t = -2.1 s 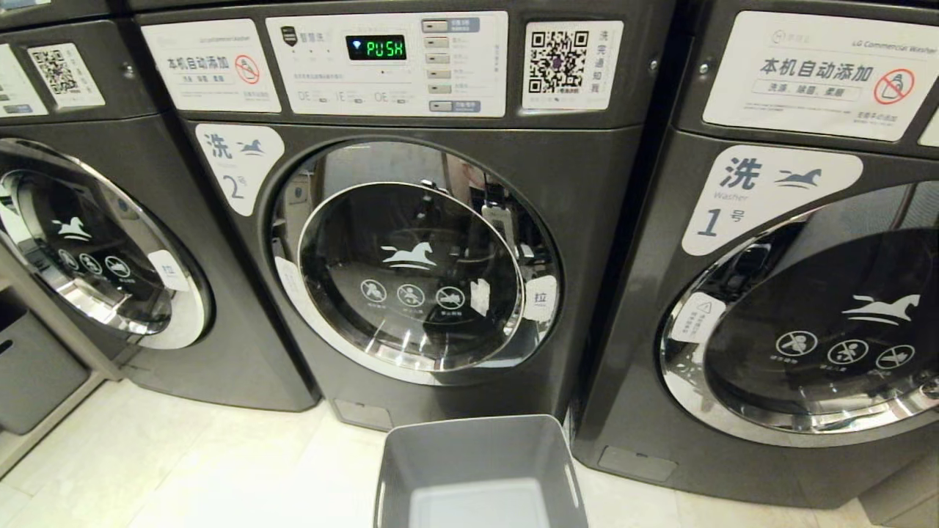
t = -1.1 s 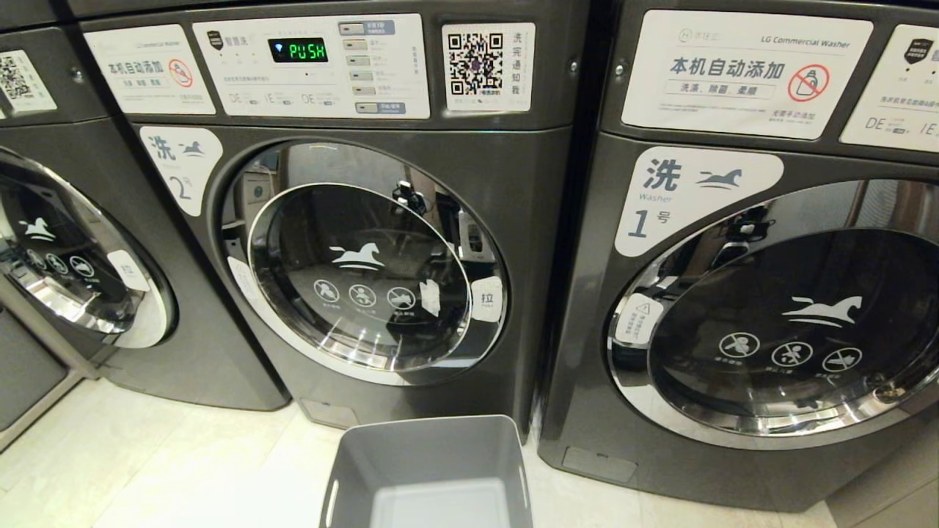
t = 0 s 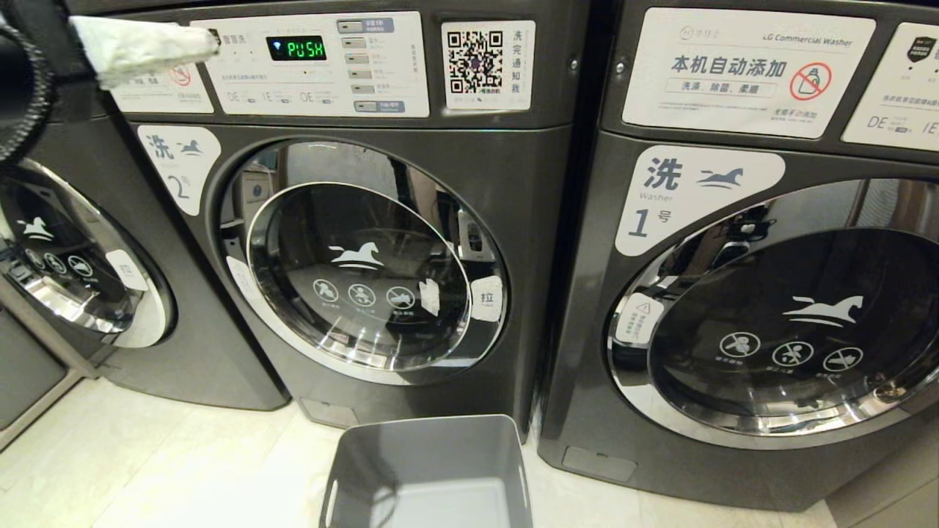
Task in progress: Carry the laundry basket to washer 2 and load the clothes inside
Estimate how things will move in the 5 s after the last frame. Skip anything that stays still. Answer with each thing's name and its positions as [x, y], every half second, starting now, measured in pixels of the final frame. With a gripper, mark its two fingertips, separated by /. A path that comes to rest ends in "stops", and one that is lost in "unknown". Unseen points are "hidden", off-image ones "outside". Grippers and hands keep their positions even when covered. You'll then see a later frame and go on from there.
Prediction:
robot's left gripper: [231, 46]/[233, 45] [303, 27]/[305, 26] [341, 35]/[343, 35] [345, 33]/[347, 33] [351, 36]/[353, 35] [354, 41]/[356, 40] [352, 41]/[355, 40] [353, 46]/[355, 45] [352, 54]/[354, 53] [358, 57]/[360, 57] [360, 68]/[362, 67]

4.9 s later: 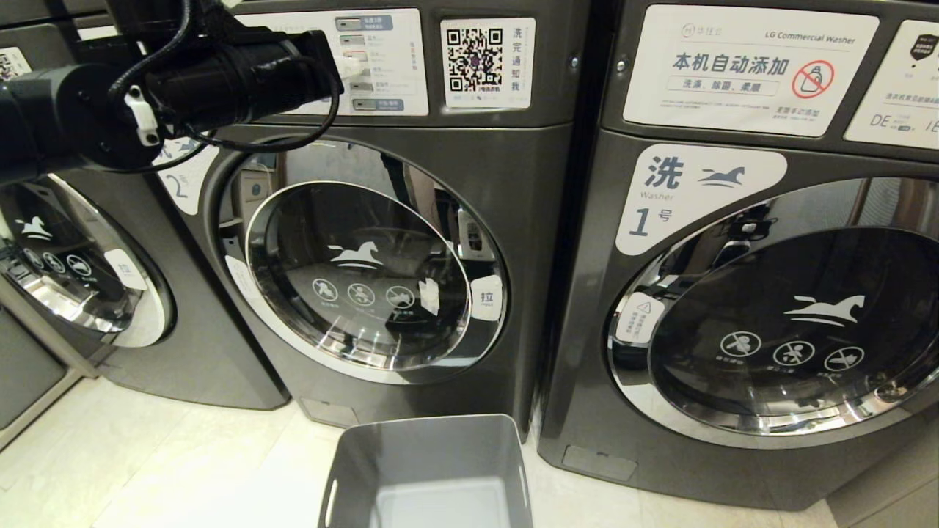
robot's left gripper: [360, 67]/[362, 67] [362, 75]/[364, 74] [360, 82]/[362, 82] [342, 51]/[345, 51] [330, 73]/[332, 72] [349, 85]/[351, 84] [361, 95]/[362, 94] [365, 94]/[367, 93] [370, 101]/[372, 100] [372, 105]/[373, 104] [372, 109]/[374, 109]

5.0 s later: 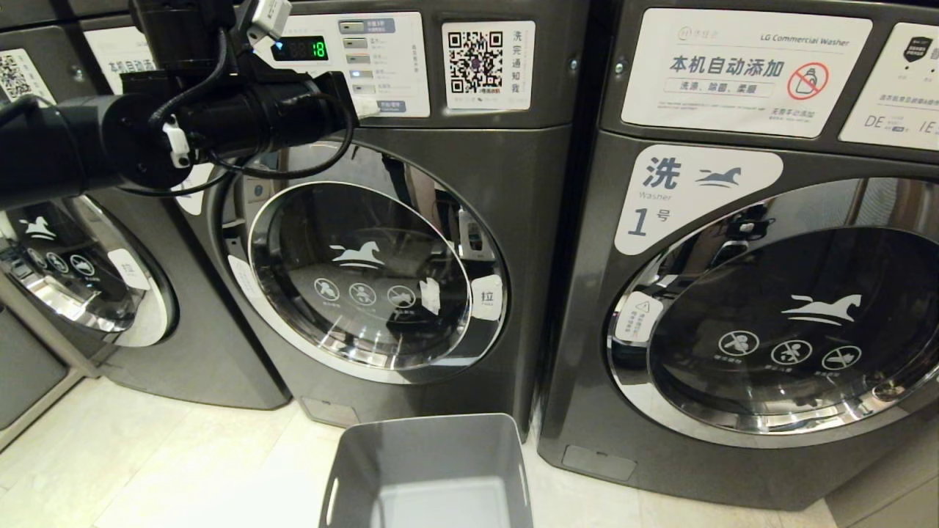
robot's left gripper: [372, 109]/[374, 109] [363, 111]/[364, 110] [359, 108]/[361, 108] [354, 107]/[356, 107] [348, 109]/[350, 108] [289, 122]/[292, 121] [193, 188]/[196, 188] [186, 189]/[188, 188] [182, 205]/[185, 204] [118, 314]/[122, 314] [69, 407]/[73, 407]

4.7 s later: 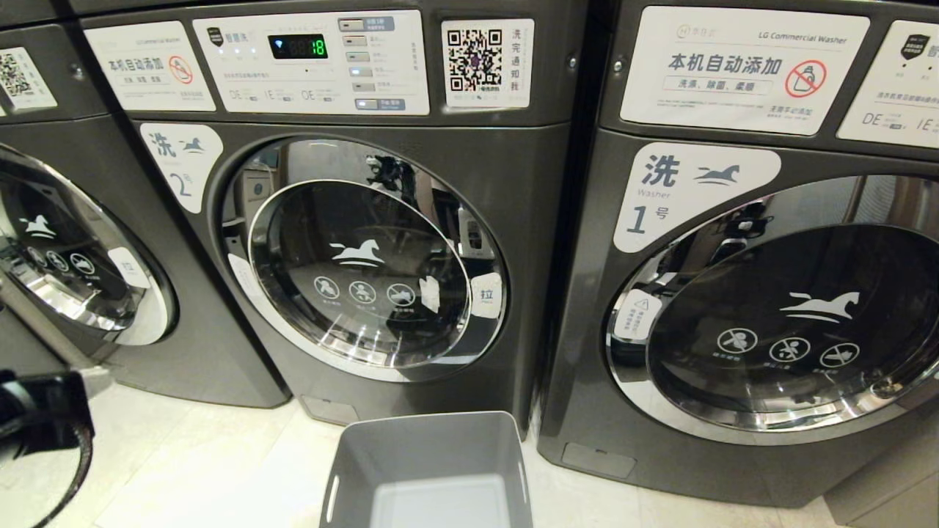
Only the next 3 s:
robot's left gripper: [89, 361]/[93, 361] [62, 424]/[67, 423] [58, 515]/[62, 515] outside outside outside outside

